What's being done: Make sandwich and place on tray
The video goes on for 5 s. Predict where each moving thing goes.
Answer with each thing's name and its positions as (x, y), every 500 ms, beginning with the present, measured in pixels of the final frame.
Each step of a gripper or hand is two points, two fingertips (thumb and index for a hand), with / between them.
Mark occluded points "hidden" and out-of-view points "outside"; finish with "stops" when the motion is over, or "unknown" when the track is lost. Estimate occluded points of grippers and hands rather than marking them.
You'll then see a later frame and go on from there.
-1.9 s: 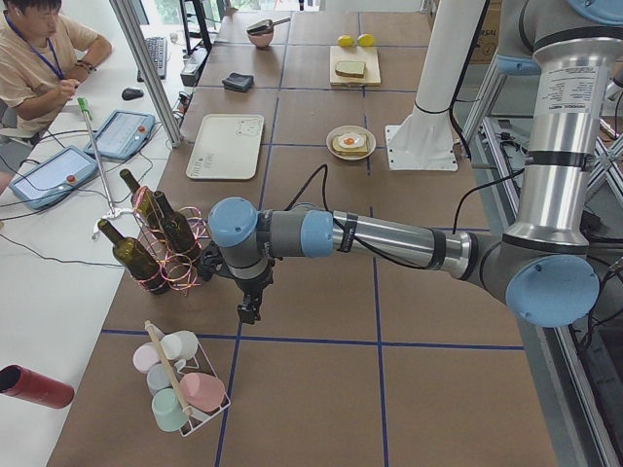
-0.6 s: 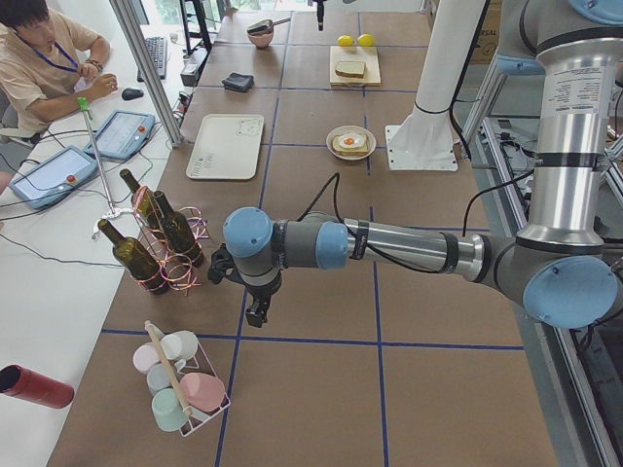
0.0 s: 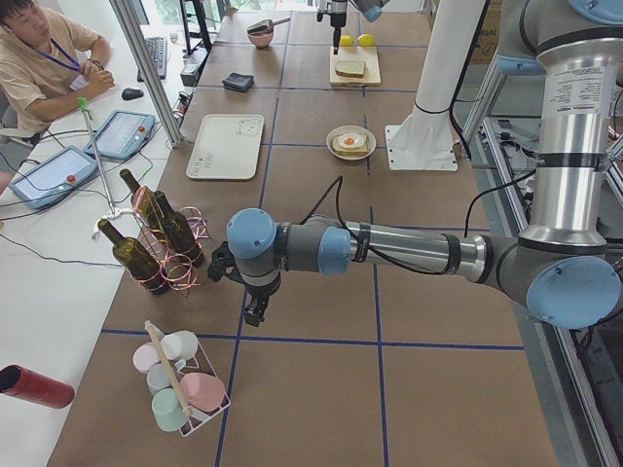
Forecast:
plain bread slice: (350, 69) (350, 69) (350, 69) (350, 69) (350, 70) (349, 70) (347, 74) (345, 77) (345, 91) (347, 118) (348, 127)
robot's left gripper: (260, 318)/(275, 285) (260, 317)/(275, 284) (259, 315)/(274, 282) (259, 315)/(274, 282) (258, 314)/(274, 281) (258, 313)/(274, 281) (258, 313)/(274, 281) (258, 313)/(274, 281) (257, 309)/(273, 277) (254, 303)/(272, 272) (252, 302)/(271, 272)
robot's right gripper: (336, 57)/(337, 52) (345, 68)/(346, 62) (348, 69)/(349, 64) (349, 69)/(349, 67) (348, 69)/(348, 67) (348, 68)/(348, 68) (350, 67)/(350, 67) (345, 73)/(345, 73) (339, 96)/(340, 96) (345, 120)/(346, 120) (346, 128)/(346, 128)

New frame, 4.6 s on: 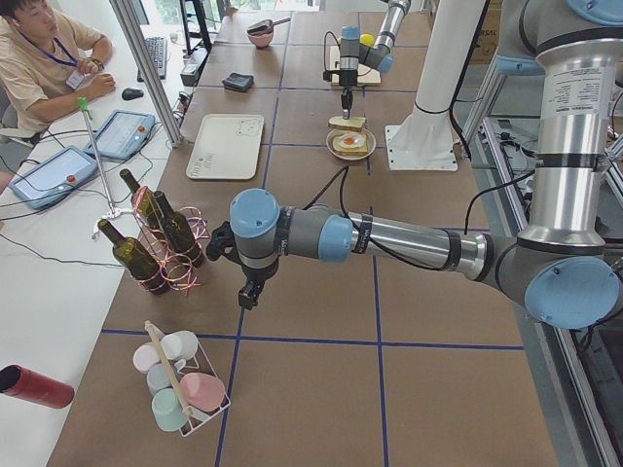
plain bread slice: (348, 123) (348, 128) (347, 133) stops
robot's left gripper: (253, 302)/(271, 271) (252, 302)/(270, 272) (252, 302)/(270, 272) (258, 290)/(276, 261) (270, 264)/(283, 235) (297, 226)/(301, 198) (323, 193)/(323, 169) (343, 174)/(340, 152) (352, 167)/(349, 151) (356, 168)/(353, 156) (356, 168)/(354, 158)
robot's right gripper: (346, 123)/(346, 123) (345, 129)/(346, 129) (346, 133)/(346, 133) (344, 133)/(345, 132) (340, 108)/(344, 110) (322, 73)/(329, 75) (311, 59)/(316, 60) stops

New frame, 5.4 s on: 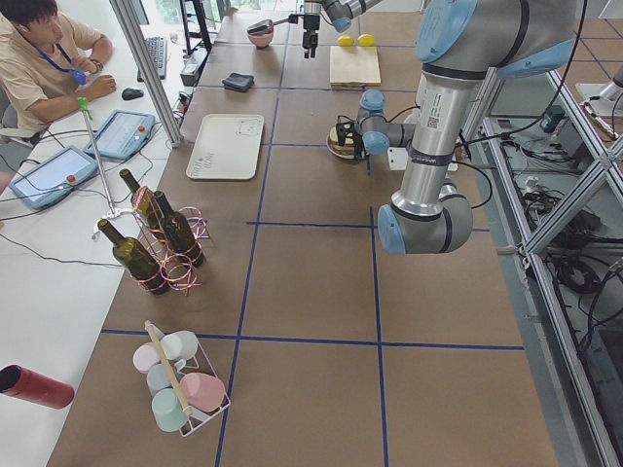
plain bread slice: (347, 136) (323, 123) (298, 110) (254, 120) (232, 128) (227, 133) stops
round cream plate: (350, 143) (327, 128) (303, 114) (260, 126) (239, 133) (234, 137) stops
bread slice with fried egg: (350, 143) (327, 129) (303, 116) (260, 128) (238, 135) (233, 139) stops
robot's left gripper: (355, 160)/(355, 159) (352, 139)/(352, 138) (319, 130)/(318, 129) (276, 135)/(275, 134) (258, 142)/(257, 141) (254, 146)/(253, 145) (255, 146)/(251, 143) (268, 150)/(265, 146) (288, 168)/(287, 163) (267, 230)/(269, 223) (258, 292)/(263, 284)
robot's right gripper: (307, 60)/(313, 60) (308, 60)/(313, 59) (310, 58)/(315, 58) (310, 57)/(315, 57) (310, 57)/(315, 57) (310, 57)/(315, 58) (310, 58)/(315, 58) (308, 56)/(313, 56) (300, 45)/(305, 44) (298, 18)/(299, 13) (303, 3)/outside

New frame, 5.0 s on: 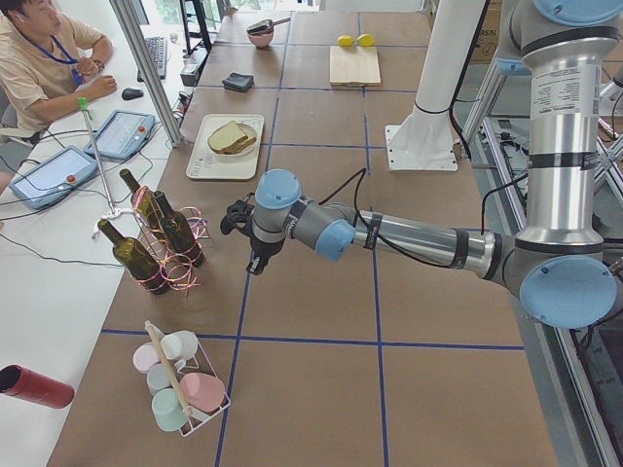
reacher tool with green handle: (100, 165) (100, 165) (100, 165) (100, 165) (100, 165) (100, 165) (100, 165) (99, 165) (91, 143) (62, 48) (123, 94)
hand on the left: (109, 76)/(115, 83) (109, 76)/(115, 83) (109, 76)/(115, 83) (109, 76)/(115, 83) (109, 76)/(116, 83) (106, 73)/(113, 80) (102, 70)/(109, 76) (89, 85)/(94, 94) (73, 98)/(76, 107) (51, 89)/(60, 96) (58, 89)/(64, 97)
robot's left gripper: (259, 293)/(264, 285) (262, 301)/(274, 277) (261, 282)/(279, 253) (266, 298)/(281, 267) (269, 296)/(283, 264) (265, 289)/(279, 258) (270, 288)/(283, 257) (272, 286)/(285, 254) (272, 282)/(286, 251) stops
robot's right gripper: (303, 3)/outside (301, 8)/(300, 2) (296, 12)/(294, 4) (302, 10)/(299, 3) (303, 13)/(300, 6) (303, 15)/(300, 8) (303, 15)/(299, 8) (303, 16)/(300, 9) (302, 18)/(299, 11) (302, 20)/(299, 13) (303, 24)/(299, 17)

